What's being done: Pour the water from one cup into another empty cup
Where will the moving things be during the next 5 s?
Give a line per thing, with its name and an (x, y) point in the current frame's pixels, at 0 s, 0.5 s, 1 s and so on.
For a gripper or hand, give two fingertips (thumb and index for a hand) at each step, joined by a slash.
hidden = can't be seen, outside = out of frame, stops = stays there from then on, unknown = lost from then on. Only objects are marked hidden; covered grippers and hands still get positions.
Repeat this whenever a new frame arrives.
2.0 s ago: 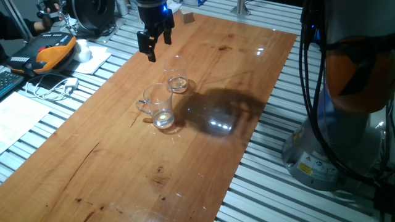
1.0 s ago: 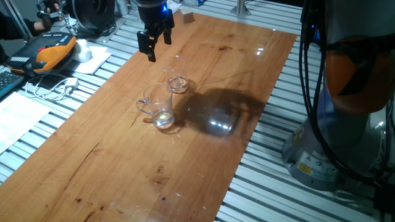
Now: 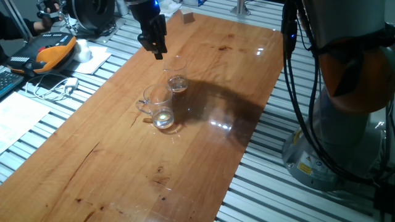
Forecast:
human hand: (59, 18)/(57, 6) (59, 18)/(57, 6) (58, 18)/(57, 6) (47, 8)/(41, 1) outside outside outside outside outside (48, 2)/(41, 0) (50, 4)/(43, 0)
gripper: (160, 58)/(164, 52) (162, 56)/(162, 56) (162, 56)/(162, 56) (161, 56)/(161, 56) (161, 55)/(161, 55) (162, 55)/(162, 55) (165, 54)/(168, 48) (173, 53)/(176, 48) (174, 55)/(178, 47) (174, 60)/(179, 52) (175, 64)/(179, 57)

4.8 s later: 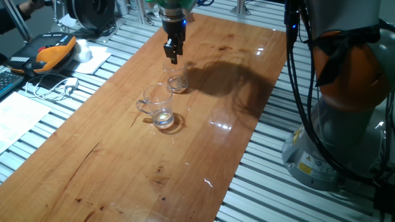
clear glass cup: (177, 74) (177, 74) (176, 74) (176, 74) (176, 75) (175, 69) (174, 64) (172, 59) (171, 58) stops
gripper: (174, 62)/(179, 55) (176, 66)/(179, 61) (177, 66)/(180, 62) (178, 65)/(179, 63) (178, 64)/(179, 63) (179, 62)/(179, 61) (178, 54)/(178, 53) (174, 47)/(175, 46) (173, 45)/(173, 44) (170, 45)/(171, 44) (168, 46)/(169, 44)

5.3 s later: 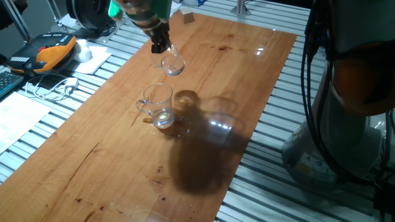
clear glass cup: (168, 59) (168, 62) (168, 62) (167, 63) (167, 64) (166, 65) (166, 67) (165, 68) (165, 69) stops
gripper: (168, 47)/(168, 45) (167, 49)/(167, 48) (166, 50)/(166, 48) (165, 51)/(165, 49) (165, 51)/(165, 50) stops

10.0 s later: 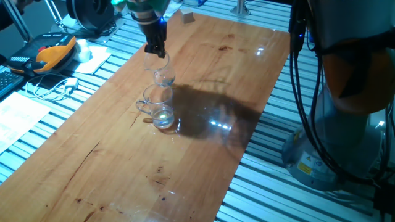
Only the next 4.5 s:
clear glass cup: (160, 68) (159, 71) (157, 75) (156, 79) stops
gripper: (162, 56)/(162, 55) (162, 60)/(162, 58) (159, 64)/(160, 62) (157, 67)/(158, 66) (158, 68)/(158, 67) (159, 69)/(159, 68) (159, 69)/(160, 68) (158, 65)/(160, 63) (160, 57)/(162, 52) (168, 52)/(168, 52)

